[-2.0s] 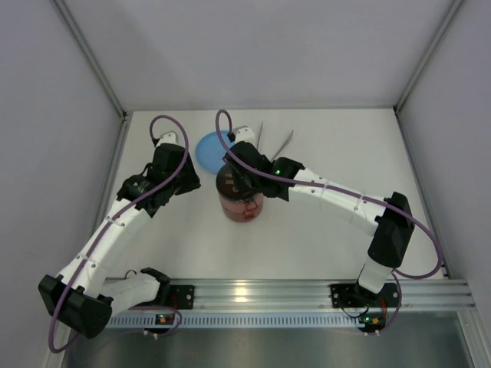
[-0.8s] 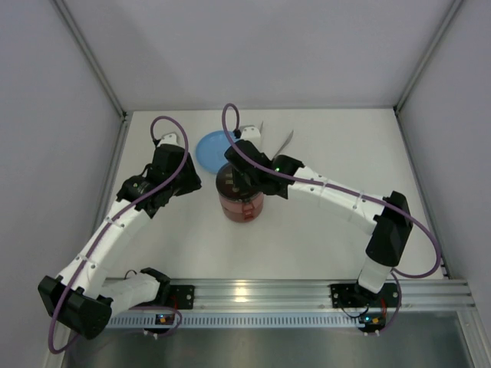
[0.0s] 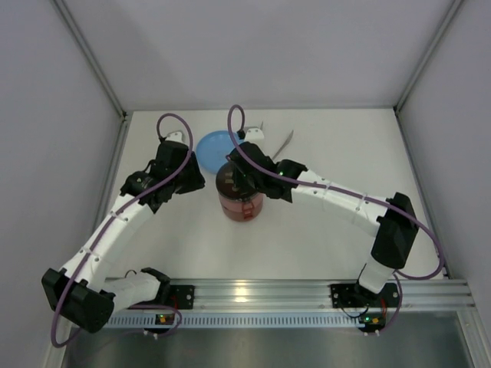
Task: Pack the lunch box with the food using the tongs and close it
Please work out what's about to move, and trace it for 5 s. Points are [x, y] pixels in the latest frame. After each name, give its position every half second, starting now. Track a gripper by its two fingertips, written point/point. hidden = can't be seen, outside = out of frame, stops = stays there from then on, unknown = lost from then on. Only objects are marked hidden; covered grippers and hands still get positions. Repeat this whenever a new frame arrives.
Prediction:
robot's left gripper: [192, 183]/[203, 180] [203, 177]/[213, 175] [229, 171]/[239, 169] [226, 178]/[235, 177] [219, 170]/[229, 169] [216, 172]/[226, 170] stops
robot's right gripper: [235, 177]/[241, 176] [234, 177]/[241, 176] [238, 174]/[245, 174] [238, 173]/[248, 172] [243, 174]/[254, 172] [242, 174]/[257, 170] [240, 177]/[255, 173] [243, 176]/[249, 174] stops

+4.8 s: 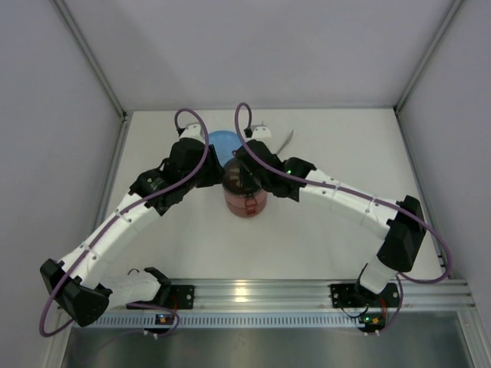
robot's left gripper: [212, 173]/[223, 171] [213, 173]/[224, 172] [217, 166]/[229, 165] [224, 158]/[235, 157] [229, 157]/[242, 155] [234, 160]/[247, 158] [237, 164]/[250, 163] [244, 162]/[256, 163] [242, 165]/[253, 167] stops
robot's right gripper: [241, 177]/[248, 176] [241, 179]/[249, 178] [240, 179]/[253, 178] [239, 178]/[251, 177] [246, 181]/[261, 180] [253, 185]/[270, 182] [259, 183]/[276, 180] [269, 197]/[285, 194] [274, 204]/[290, 201] [279, 204]/[286, 203] [272, 204]/[277, 203]

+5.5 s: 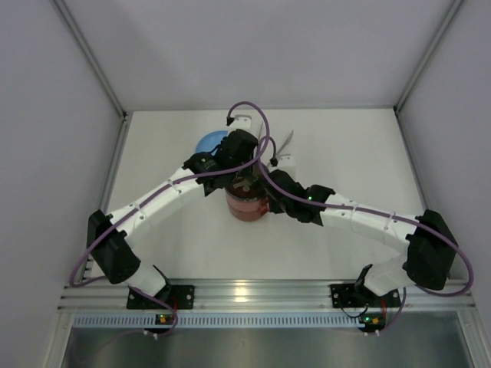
pink lunch box with dark lid: [248, 192] [248, 192] [248, 192] [247, 192] [247, 192] [247, 192] [247, 192] [247, 190] [246, 188] [244, 210] [242, 240]
robot's left gripper: [238, 164]/[249, 165] [238, 164]/[249, 165] [238, 164]/[249, 165] [238, 164]/[249, 165] [238, 164]/[249, 165] [238, 164]/[249, 165] [238, 164]/[248, 164] [237, 163]/[247, 164] [233, 163]/[243, 163] [235, 180]/[245, 180] [229, 193]/[240, 194]
robot's right gripper: [271, 200]/[276, 200] [277, 193]/[280, 193] [271, 203]/[272, 203] [269, 199]/[270, 199] [269, 203]/[273, 202] [253, 214]/[256, 213] [253, 213]/[256, 212] [262, 206]/[265, 205] [266, 197]/[269, 196] [267, 190]/[269, 190] [270, 182]/[273, 182]

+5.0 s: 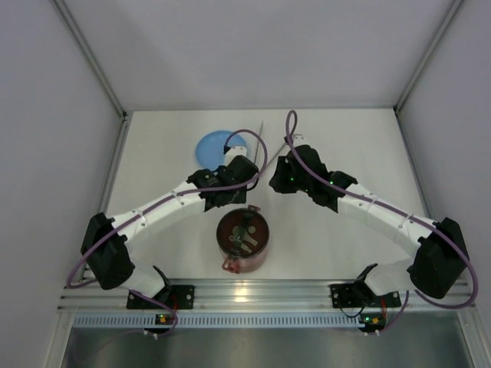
pink lunch box with dark lid: [242, 241] [242, 240] [240, 239] [239, 238] [226, 218] [216, 201] [212, 196] stops
robot's left gripper: [229, 193]/[240, 194] [202, 167]/[216, 165] [186, 190]/[200, 187] [187, 193]/[201, 190] [187, 194]/[201, 191] [187, 195]/[200, 191] [178, 195]/[184, 192] [182, 208]/[182, 208] [185, 211]/[185, 211] [185, 214]/[185, 214] [185, 209]/[185, 209]
robot's right gripper: [270, 182]/[273, 182] [268, 218]/[271, 217] [257, 279]/[260, 275] [241, 269]/[242, 268] [224, 253]/[225, 252] [203, 224]/[204, 223] [205, 231]/[206, 230] [258, 163]/[259, 163] [234, 158]/[236, 157] [225, 164]/[226, 164] [224, 166]/[225, 165]

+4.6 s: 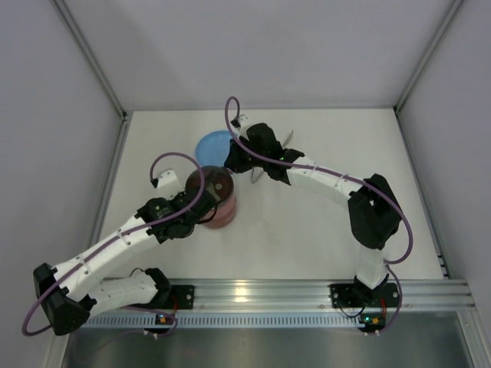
robot's left gripper: [186, 212]/[186, 212] [185, 209]/[185, 209] [184, 208]/[184, 208] [183, 206]/[183, 206] [181, 202]/[182, 202] [179, 198]/[180, 198] [179, 192]/[180, 192] [180, 191]/[181, 191] [179, 187]/[182, 185] [177, 187]/[180, 186] [174, 195]/[177, 193]
robot's right gripper: [224, 165]/[225, 164] [225, 166]/[225, 166] [225, 168]/[226, 168] [229, 170]/[230, 169] [231, 172]/[232, 171] [236, 176]/[237, 176] [238, 183]/[239, 183] [239, 185]/[240, 185] [242, 188]/[243, 187] [245, 181]/[247, 180] [227, 177]/[229, 176]

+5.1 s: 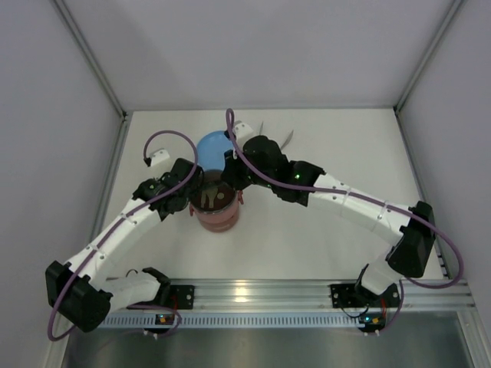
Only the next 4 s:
robot's left gripper: [174, 196]/[177, 195] [174, 198]/[177, 196] [176, 201]/[179, 199] [176, 202]/[179, 201] [169, 199]/[171, 198] [154, 185]/[176, 175] [148, 186]/[178, 177] [148, 189]/[179, 183] [149, 189]/[180, 183]
robot's right gripper: [221, 177]/[222, 176] [207, 188]/[208, 187] [208, 193]/[209, 193] [208, 194]/[209, 193] [211, 196]/[212, 195] [255, 188]/[271, 181] [314, 192]/[342, 191] [322, 198]/[351, 199] [320, 199]/[349, 200]

